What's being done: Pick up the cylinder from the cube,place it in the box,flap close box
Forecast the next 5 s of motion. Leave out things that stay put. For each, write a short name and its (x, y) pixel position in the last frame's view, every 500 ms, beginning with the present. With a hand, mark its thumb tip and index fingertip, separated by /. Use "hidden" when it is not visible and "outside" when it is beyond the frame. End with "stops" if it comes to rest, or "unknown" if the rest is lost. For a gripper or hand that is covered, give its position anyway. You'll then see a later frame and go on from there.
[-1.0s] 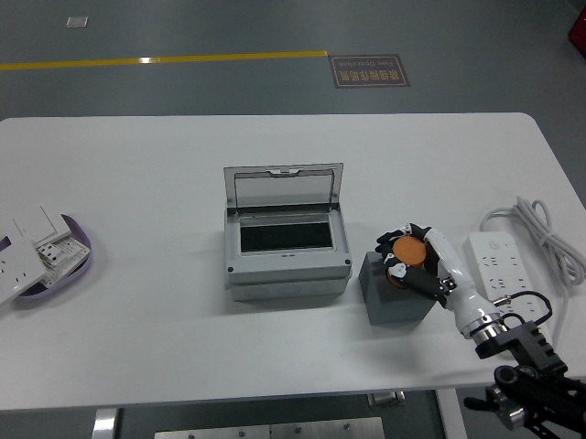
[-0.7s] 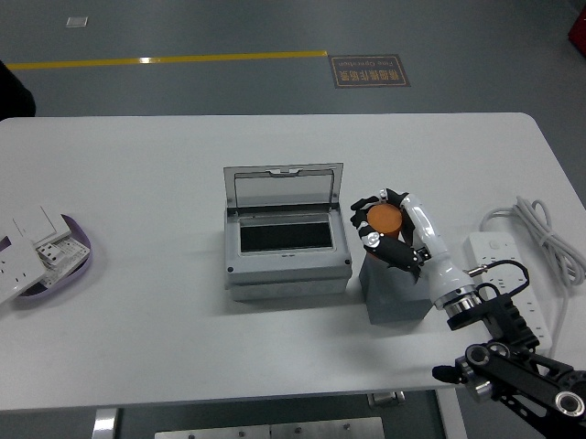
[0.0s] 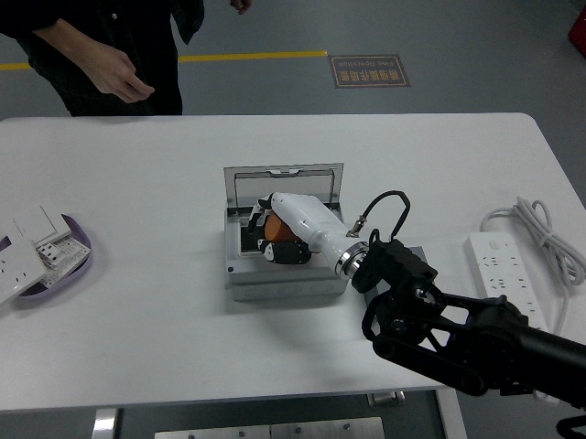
orange cylinder: (280, 229) (288, 230) (291, 241) hidden hidden hidden hidden hidden hidden hidden hidden
transparent hinged box lid: (284, 187) (284, 187) (284, 186) (283, 189) (283, 187) (285, 218) (286, 232) stops
white and black robot hand: (260, 242)/(251, 230) (272, 239)/(260, 220) (259, 251)/(258, 219) (255, 198)/(260, 165) (258, 182)/(265, 153) (268, 228)/(269, 197) (274, 249)/(276, 216) (325, 190)/(324, 165) (464, 114)/(473, 84) (489, 125)/(504, 97) (459, 141)/(476, 113)
human hand on the left: (152, 90)/(146, 97) (202, 112)/(211, 124) (239, 160)/(218, 200) (246, 170)/(226, 212) (245, 167)/(226, 209) (249, 177)/(226, 219) (225, 153)/(197, 195) (133, 104)/(115, 122) outside outside outside
human hand on the right: (233, 5)/(241, 13) (309, 112)/(316, 123) (312, 165)/(348, 209) (313, 163)/(348, 207) (313, 163)/(344, 209) (313, 175)/(352, 206) (314, 171)/(344, 195) outside outside outside outside

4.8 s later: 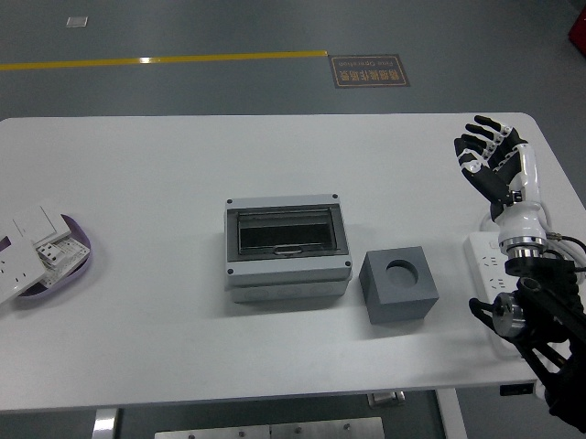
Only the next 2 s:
white and black robot hand: (458, 146)/(475, 118) (460, 133)/(477, 105) (467, 123)/(484, 97) (479, 120)/(495, 95) (483, 120)/(499, 94)

